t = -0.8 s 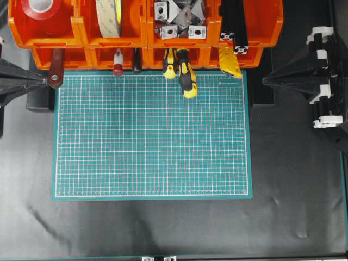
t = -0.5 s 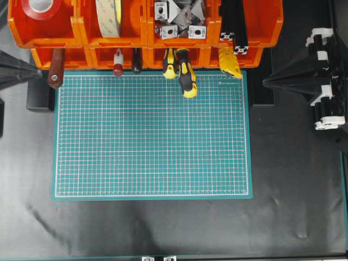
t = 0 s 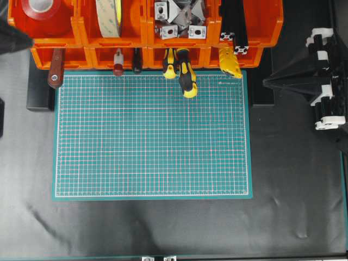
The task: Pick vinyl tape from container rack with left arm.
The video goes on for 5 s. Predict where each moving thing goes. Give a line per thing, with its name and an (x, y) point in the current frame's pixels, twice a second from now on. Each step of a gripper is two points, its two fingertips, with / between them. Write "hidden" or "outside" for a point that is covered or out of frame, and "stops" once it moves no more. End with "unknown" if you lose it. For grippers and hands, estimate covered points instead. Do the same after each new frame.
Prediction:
red vinyl tape roll: (41, 3) (41, 3) (41, 3) (41, 3) (42, 3) (42, 2) (41, 4) (69, 47) (121, 121) (140, 145) (138, 145)
robot's left gripper: (38, 39)/(38, 43) (44, 24)/(44, 29) outside/(43, 45) (49, 0)/(50, 45) (52, 3)/(54, 45) (52, 15)/(52, 28) outside/(38, 6) (76, 78)/(73, 95) (125, 137)/(122, 152) (146, 153)/(144, 165) (143, 155)/(140, 165)
robot's right gripper: (269, 84)/(268, 77) (269, 84)/(269, 77) (274, 82)/(273, 75) (274, 82)/(274, 75) (275, 82)/(274, 74) (275, 82)/(274, 74) (277, 81)/(276, 74) (278, 81)/(277, 74) (286, 80)/(285, 73) stops

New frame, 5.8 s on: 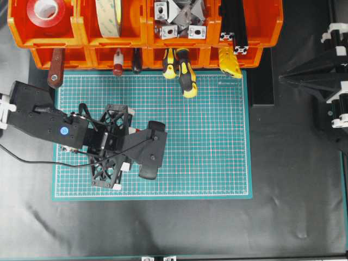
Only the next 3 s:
robot's left gripper: (136, 149)/(134, 160) (140, 135)/(133, 172) (123, 129)/(118, 170) (59, 112)/(44, 157) (16, 87)/outside (9, 76)/outside (14, 71)/outside

